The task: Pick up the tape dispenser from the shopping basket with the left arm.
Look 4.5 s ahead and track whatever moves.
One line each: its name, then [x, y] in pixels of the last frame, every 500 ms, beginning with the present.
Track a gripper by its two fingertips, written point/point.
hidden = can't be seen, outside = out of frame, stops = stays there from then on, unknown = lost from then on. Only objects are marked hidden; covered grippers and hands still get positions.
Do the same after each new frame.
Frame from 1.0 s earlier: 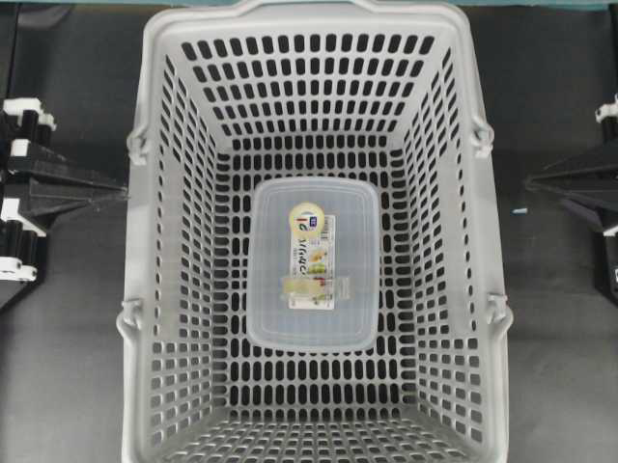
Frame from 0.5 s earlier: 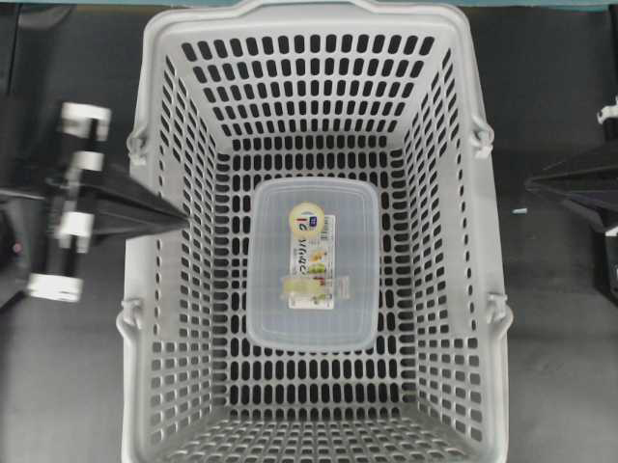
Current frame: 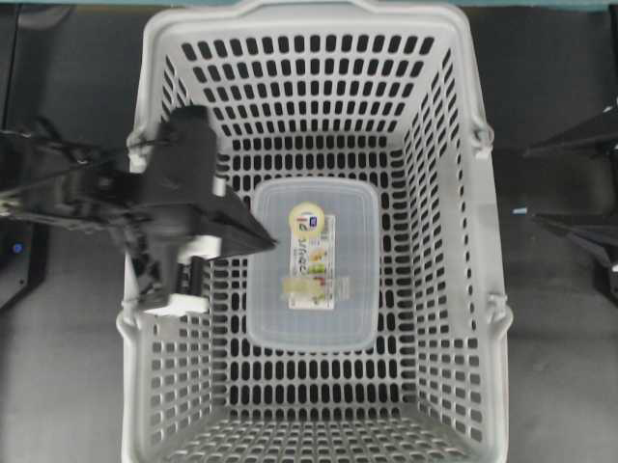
clear tape dispenser with yellowish tape: [315, 287] [315, 287] [315, 287] [318, 275] [321, 257] [321, 255] stops
left gripper: [276, 240]/[276, 246] [301, 201]/[295, 304] [310, 234]/[307, 304] [310, 248]/[309, 286] [311, 245]/[310, 270] [310, 242]/[310, 268] stops
right gripper: [524, 152]/[531, 217] [528, 152]/[535, 216] [533, 154]/[542, 218] [535, 153]/[544, 219] [538, 152]/[547, 218] [540, 152]/[549, 218] [542, 152]/[551, 217] stops

